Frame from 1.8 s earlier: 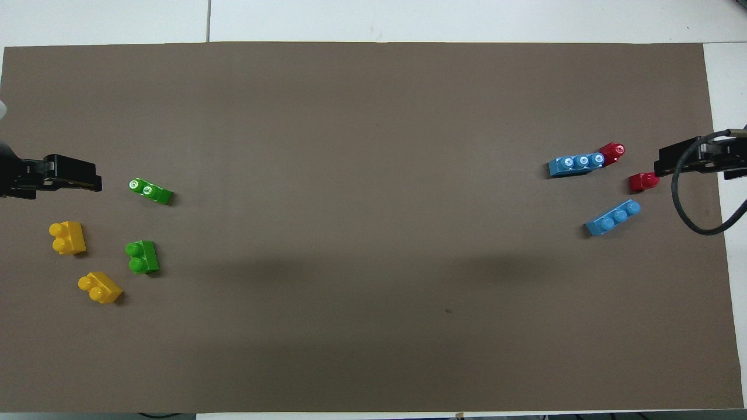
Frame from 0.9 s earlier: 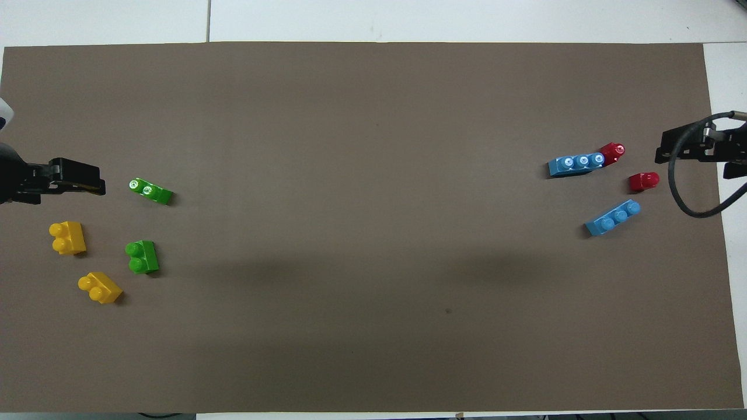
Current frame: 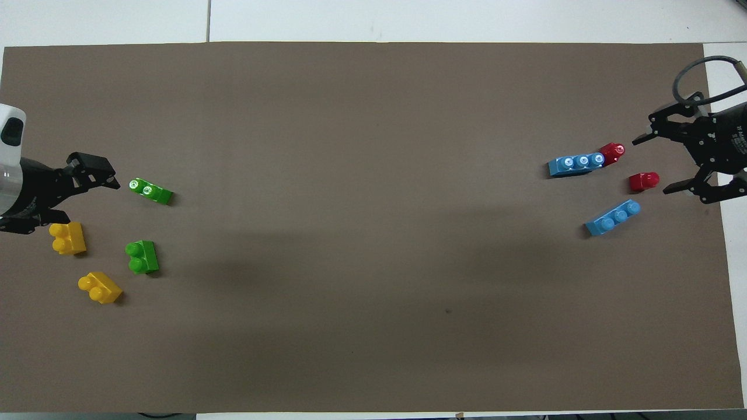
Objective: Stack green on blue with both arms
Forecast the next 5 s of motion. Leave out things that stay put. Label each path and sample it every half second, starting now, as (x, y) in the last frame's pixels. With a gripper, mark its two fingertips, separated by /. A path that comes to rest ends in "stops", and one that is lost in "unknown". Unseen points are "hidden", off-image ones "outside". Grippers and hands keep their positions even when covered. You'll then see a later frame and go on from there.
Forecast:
green two-stud brick: (152, 191) (152, 191) (152, 191) (152, 191) (152, 191) (152, 191) (152, 191) (151, 191) (148, 185) (149, 176) (166, 173)
robot's left gripper: (111, 184)/(65, 218) (110, 187)/(76, 226) (123, 172)/(102, 213) (135, 164)/(121, 204) (144, 163)/(134, 202) (145, 166)/(136, 205) (147, 167)/(138, 206) (147, 175)/(142, 197) (145, 175)/(142, 189) (145, 163)/(142, 178) (161, 162)/(156, 178)
robot's right gripper: (663, 186)/(636, 142) (641, 170)/(623, 126) (634, 161)/(622, 119) (624, 161)/(613, 121) (614, 159)/(604, 121) (602, 168)/(592, 131) (599, 173)/(589, 137) (592, 173)/(584, 137) (591, 174)/(584, 138) (591, 174)/(584, 142) (588, 166)/(584, 152)

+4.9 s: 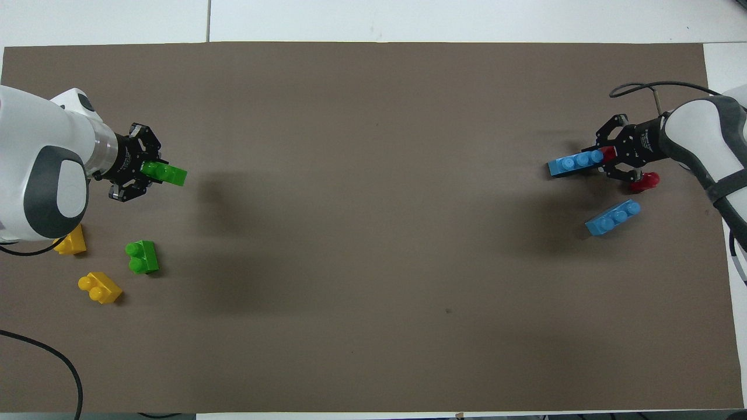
green two-stud brick: (165, 173) (169, 174) (170, 177) (174, 181) (197, 185) (245, 191) (296, 196) (335, 195) (364, 204) (372, 204) (378, 201)
blue three-stud brick: (577, 163) (575, 162) (559, 149) (490, 145) (440, 147) (406, 166) (392, 188) (390, 200) stops
robot's left gripper: (162, 161)/(157, 177) (169, 163)/(164, 180) (166, 168)/(162, 187) (172, 172)/(168, 191) (204, 177)/(203, 196) (243, 182)/(243, 202) (299, 187)/(299, 206) (329, 185)/(330, 202) (353, 194)/(354, 211) (367, 195)/(368, 211) (371, 193)/(372, 209)
robot's right gripper: (588, 166)/(584, 151) (588, 165)/(584, 151) (556, 149)/(552, 134) (487, 150)/(484, 133) (438, 159)/(438, 142) (411, 176)/(411, 160) (403, 200)/(403, 184) (404, 206)/(404, 191) stops

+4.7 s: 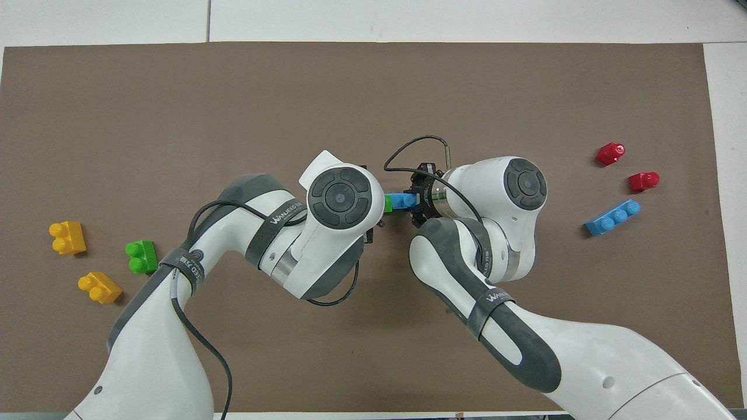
green two-stud brick: (375, 203) (380, 200) (384, 199) stops
robot's left gripper: (369, 194)/(371, 210) (371, 191)/(372, 206) (373, 189)/(375, 204) (375, 190)/(376, 205) (376, 190)/(377, 205) (372, 178)/(373, 215) (367, 170)/(368, 212) (338, 152)/(335, 195) (311, 140)/(300, 182) (268, 126)/(254, 169) (216, 125)/(193, 167)
robot's right gripper: (407, 206)/(407, 192) (407, 207)/(407, 192) (408, 207)/(407, 192) (408, 206)/(407, 192) (408, 206)/(407, 192) (408, 206)/(408, 192) (410, 214)/(410, 187) (424, 213)/(425, 177) (442, 206)/(444, 169) (501, 178)/(494, 137) (553, 165)/(528, 128)

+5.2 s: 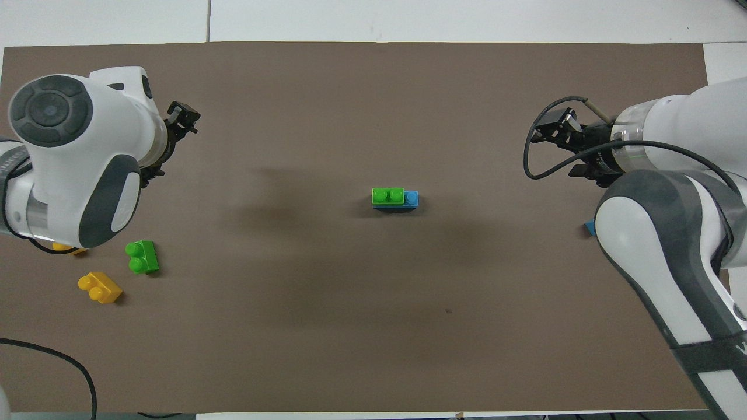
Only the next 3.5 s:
robot's left gripper: (190, 128)/(161, 167) (130, 148)/(85, 177) (80, 167)/(24, 185) (53, 176)/outside (67, 176)/(3, 183) (73, 179)/(10, 186) (77, 183)/(16, 191) (77, 183)/(16, 192)
robot's right gripper: (568, 168)/(535, 136) (592, 172)/(547, 157) (632, 170)/(583, 167) (696, 166)/(640, 165) (723, 163)/(665, 160) stops

